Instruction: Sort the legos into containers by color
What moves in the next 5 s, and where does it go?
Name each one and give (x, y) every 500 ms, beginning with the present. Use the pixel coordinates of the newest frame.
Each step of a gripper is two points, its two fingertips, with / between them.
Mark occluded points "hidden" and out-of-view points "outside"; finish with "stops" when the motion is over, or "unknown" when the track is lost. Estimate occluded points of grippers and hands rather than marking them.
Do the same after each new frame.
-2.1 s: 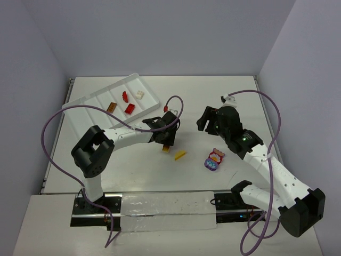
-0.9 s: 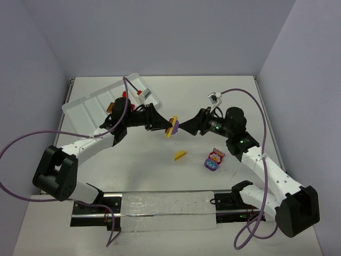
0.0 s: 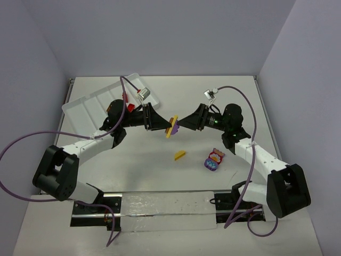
small brown lego plate: (169, 125) (169, 126) (168, 125) (168, 126) (160, 122) (136, 105) (114, 109) (107, 105) (107, 106) hidden (107, 106)
long yellow lego plate: (172, 126) (172, 127) (170, 126) (170, 127) (171, 129) (175, 128) (184, 129) (189, 129) (188, 131) (174, 138) (170, 135)
purple rectangular lego: (175, 128) (175, 129) (174, 128) (173, 129) (174, 131) (177, 130) (187, 130) (191, 131) (191, 133) (177, 138) (173, 137)
robot's left gripper: (171, 126)/(171, 125) (171, 126)/(171, 125) (170, 125)/(170, 125) (170, 127)/(170, 126) (164, 125)/(164, 125) (142, 109)/(144, 107) (110, 109)/(114, 107) (103, 104)/(107, 102) (103, 101)/(117, 94) (130, 122)/(141, 117) (148, 128)/(154, 126)
robot's right gripper: (177, 122)/(180, 122) (173, 124)/(175, 124) (172, 122)/(172, 122) (170, 122)/(170, 123) (171, 124)/(171, 125) (173, 124)/(175, 125) (185, 123)/(189, 124) (191, 124)/(196, 124) (190, 126)/(195, 126) (169, 134)/(174, 133) (171, 131)/(174, 132)

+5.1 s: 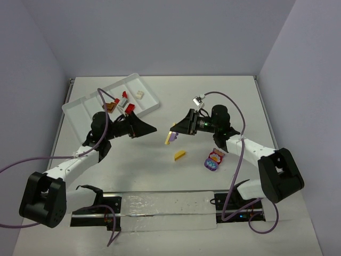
long yellow lego plate: (170, 134) (170, 132) (169, 132) (169, 130) (169, 129) (167, 125) (166, 124) (162, 121) (135, 103) (99, 101) hidden
purple rectangular lego: (174, 135) (173, 134) (173, 134) (172, 133) (172, 131) (170, 127) (170, 127) (170, 127) (179, 127) (182, 127) (182, 127)
robot's left gripper: (152, 129)/(156, 129) (160, 137)/(163, 138) (166, 139)/(167, 139) (167, 141)/(168, 141) (167, 138)/(168, 138) (165, 136)/(166, 136) (165, 136)/(166, 136) (159, 131)/(160, 131) (136, 114)/(138, 112) (92, 125)/(96, 121) (82, 128)/(86, 124)
robot's right gripper: (171, 129)/(172, 129) (170, 127)/(170, 128) (169, 128)/(170, 128) (168, 126)/(169, 127) (167, 126)/(170, 128) (168, 126)/(170, 127) (167, 127)/(169, 127) (170, 127)/(171, 127) (178, 127)/(182, 128) stops

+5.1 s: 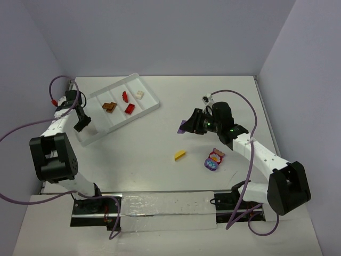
purple rectangular lego: (182, 127) (182, 127) (181, 129) (171, 136) (149, 146) (135, 149) (135, 149) (135, 149) (123, 137) (96, 109) (91, 106)
robot's left gripper: (81, 129)/(85, 126) (82, 129)/(86, 125) (82, 130)/(97, 121) (107, 115)/(122, 108) (104, 124)/(118, 115) (111, 125)/(125, 118) (125, 146)/(138, 136) (128, 152)/(138, 143) (128, 143)/(133, 140) (90, 109)/(94, 106) (86, 106)/(90, 102)
robot's right gripper: (180, 127)/(185, 128) (181, 128)/(185, 128) (181, 128)/(185, 129) (165, 136)/(170, 136) (144, 145)/(152, 143) (152, 136)/(164, 134) (175, 128)/(188, 129) (175, 129)/(187, 129) (175, 129)/(187, 129) (174, 129)/(186, 129) (176, 133)/(188, 133)

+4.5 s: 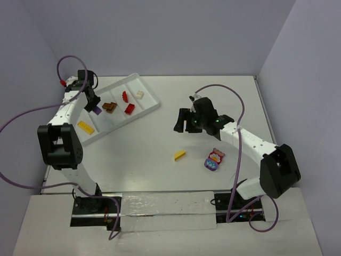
curved yellow lego: (180, 155) (180, 155) (180, 155) (180, 155) (180, 155) (182, 158) (178, 156) (175, 152) (114, 114) (83, 117) (82, 115)
robot's left gripper: (91, 110)/(95, 106) (86, 106)/(90, 103) (87, 106)/(96, 99) (161, 125)/(174, 128) (174, 147)/(186, 155) (176, 155)/(184, 161) (174, 153)/(184, 160) (176, 153)/(180, 156) (113, 114)/(118, 111) (82, 120)/(85, 116) (75, 119)/(85, 105)
robot's right gripper: (174, 129)/(186, 129) (176, 133)/(188, 133) (183, 127)/(196, 128) (199, 131)/(213, 134) (210, 127)/(224, 132) (209, 128)/(222, 132) (208, 128)/(221, 132) (207, 129)/(220, 133) (205, 131)/(218, 134) stops

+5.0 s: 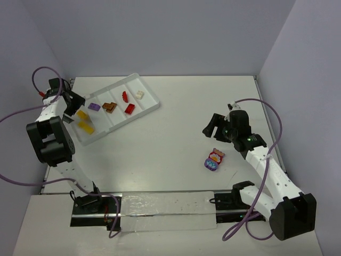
purple oval lego with blue print: (211, 165) (211, 165) (210, 164) (196, 148) (197, 148) (195, 148) (184, 145) (184, 145) hidden hidden (178, 132)
red flower lego with orange-purple end piece: (216, 156) (216, 156) (216, 156) (205, 155) (205, 155) (203, 155) (186, 154) (187, 154) (187, 155) (186, 153) (181, 143)
robot's left gripper: (74, 120)/(83, 106) (125, 109)/(141, 104) (141, 120)/(157, 117) (140, 122)/(156, 120) (140, 125)/(156, 123) (142, 127)/(158, 125) (139, 126)/(156, 123) (140, 126)/(156, 123) (140, 126)/(156, 123) (144, 128)/(160, 125) (164, 131)/(176, 126)
robot's right gripper: (203, 131)/(216, 134) (214, 135)/(227, 143) (210, 151)/(222, 161) (180, 147)/(192, 153) (201, 139)/(216, 145) (197, 149)/(212, 154) (183, 148)/(199, 150) (180, 155)/(197, 153) (178, 159)/(195, 155) (181, 158)/(193, 155) (176, 147)/(188, 144)

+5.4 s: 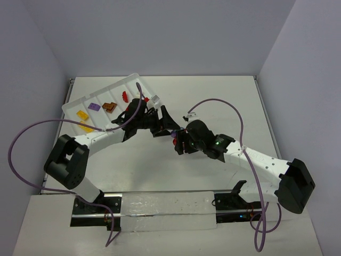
purple oval lego with blue print: (178, 133) (178, 132) (176, 132) (160, 125) (113, 106) (105, 113) (101, 117) stops
red flower lego with orange-purple end piece: (180, 143) (180, 143) (178, 143) (181, 147) (183, 150) (184, 150) (183, 150) stops
robot's left gripper: (171, 133)/(180, 128) (175, 134)/(177, 133) (171, 134)/(174, 132) (158, 126)/(162, 124) (111, 109)/(115, 106) (94, 113)/(98, 109) (93, 113)/(104, 101) (146, 123)/(157, 117) (171, 141)/(180, 135) (176, 146)/(183, 141) (181, 146)/(183, 145)
robot's right gripper: (176, 148)/(188, 145) (175, 148)/(187, 145) (174, 148)/(186, 145) (177, 154)/(189, 150) (179, 154)/(191, 151) (180, 154)/(192, 151) (179, 154)/(191, 151) stops

